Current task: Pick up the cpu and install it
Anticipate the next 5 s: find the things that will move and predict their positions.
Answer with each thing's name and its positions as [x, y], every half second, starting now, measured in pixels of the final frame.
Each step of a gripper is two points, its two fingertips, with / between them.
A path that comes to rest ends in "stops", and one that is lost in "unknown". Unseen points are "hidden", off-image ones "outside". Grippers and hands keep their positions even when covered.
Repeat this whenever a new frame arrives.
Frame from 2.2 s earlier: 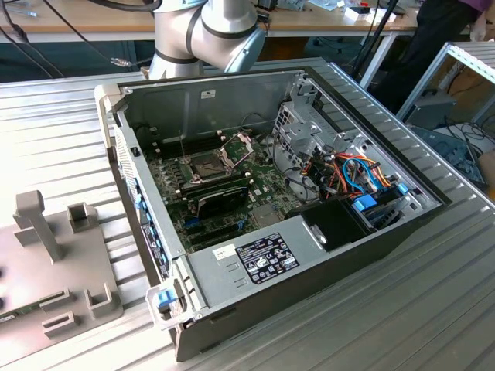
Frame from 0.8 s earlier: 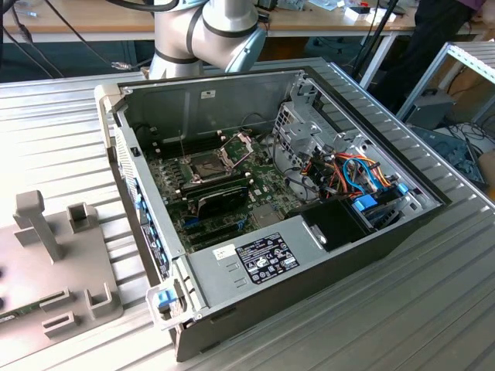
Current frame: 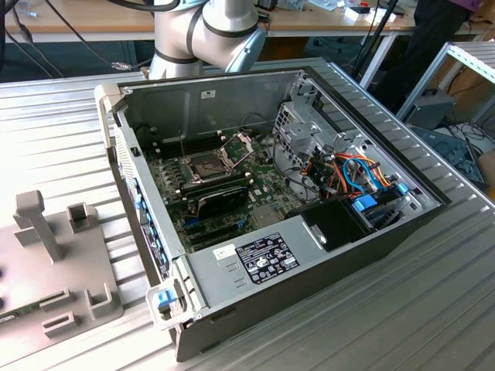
silver square CPU: hidden hidden hidden hidden hidden hidden hidden [0, 201] [3, 200] [9, 198] [18, 196]
gripper: outside outside outside [3, 201]/outside [11, 199]/outside [15, 198]/outside [15, 198]/outside [18, 197]/outside [26, 195]/outside [34, 193]/outside [43, 191]/outside

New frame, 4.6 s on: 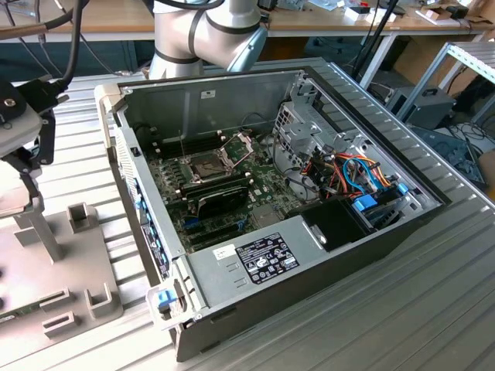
silver square CPU: [11, 197] [19, 195] [27, 194] [33, 193] [38, 192] [38, 192] [40, 191] [45, 190] [56, 188] [66, 186] [75, 184]
gripper: [36, 193]/outside [45, 191]/outside [55, 189]/[9, 201] [63, 187]/[17, 199] [64, 187]/[19, 198] [64, 187]/[19, 198] [65, 186]/[20, 198] [70, 185]/[26, 197] [80, 183]/[37, 194] [90, 181]/[47, 192] [98, 179]/[57, 190]

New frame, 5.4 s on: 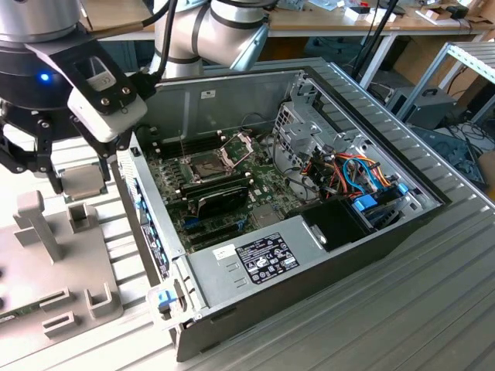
silver square CPU: [83, 182] [91, 180] [99, 179] [105, 177] [112, 176] [118, 174] [125, 173] [134, 170] [143, 168] [155, 166] [170, 162]
gripper: [105, 177]/[65, 188] [112, 175]/[73, 186] [120, 174]/[81, 184] [126, 172]/[88, 183] [133, 171]/[95, 181] [139, 169]/[101, 179] [144, 168]/[108, 178] [151, 167]/[115, 176] [159, 165]/[124, 174] [170, 162]/[136, 172] [180, 160]/[147, 169]

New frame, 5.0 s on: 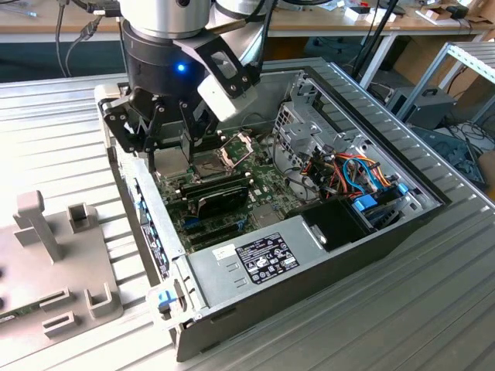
silver square CPU: [170, 162] [170, 162] [171, 162] [176, 161] [184, 160] [193, 158] [201, 156] [205, 156] [207, 155] [209, 155] [212, 155]
gripper: [180, 160]/[147, 169] [186, 159]/[154, 167] [187, 159]/[154, 167] [191, 158]/[159, 166] [198, 156]/[167, 165] [205, 154]/[175, 163] [214, 153]/[184, 161] [218, 152]/[189, 160] [219, 152]/[190, 160] [221, 151]/[193, 159] [224, 151]/[195, 159]

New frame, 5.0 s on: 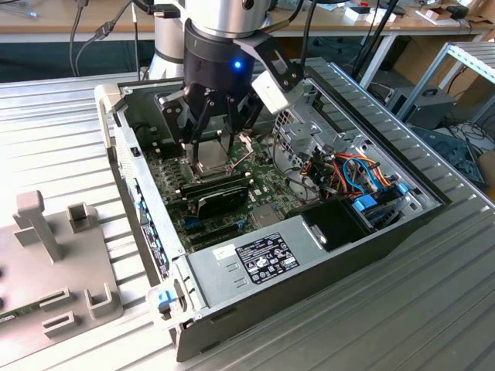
silver square CPU: [212, 155] [215, 154] [218, 153] [219, 152] [221, 152] [225, 151] [228, 151] [231, 150] [235, 149] [240, 148] [247, 147]
gripper: [224, 151]/[195, 159] [226, 150]/[198, 158] [229, 149]/[201, 157] [230, 149]/[202, 157] [234, 148]/[206, 156] [238, 148]/[210, 155] [239, 147]/[212, 155] [242, 146]/[215, 154] [245, 146]/[218, 153] [250, 145]/[224, 152] [256, 143]/[230, 151]

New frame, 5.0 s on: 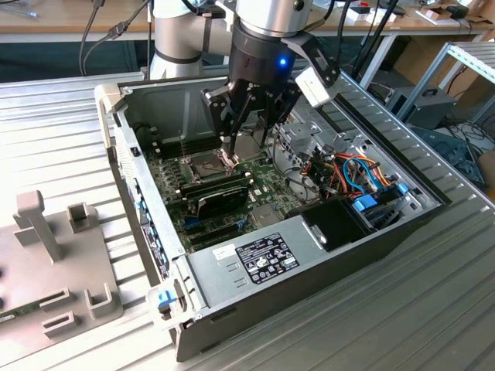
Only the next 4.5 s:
silver square CPU: [247, 147] [252, 146] [254, 145] [254, 145] [254, 145] [250, 140] [245, 136] [238, 133] [234, 134] [230, 134]
gripper: [256, 143]/[230, 151] [261, 142]/[236, 149] [263, 142]/[238, 149] [263, 142]/[238, 149] [263, 142]/[238, 149] [259, 137]/[234, 143] [253, 132]/[228, 138] [247, 129]/[223, 135] [242, 128]/[218, 134] [239, 130]/[216, 135]

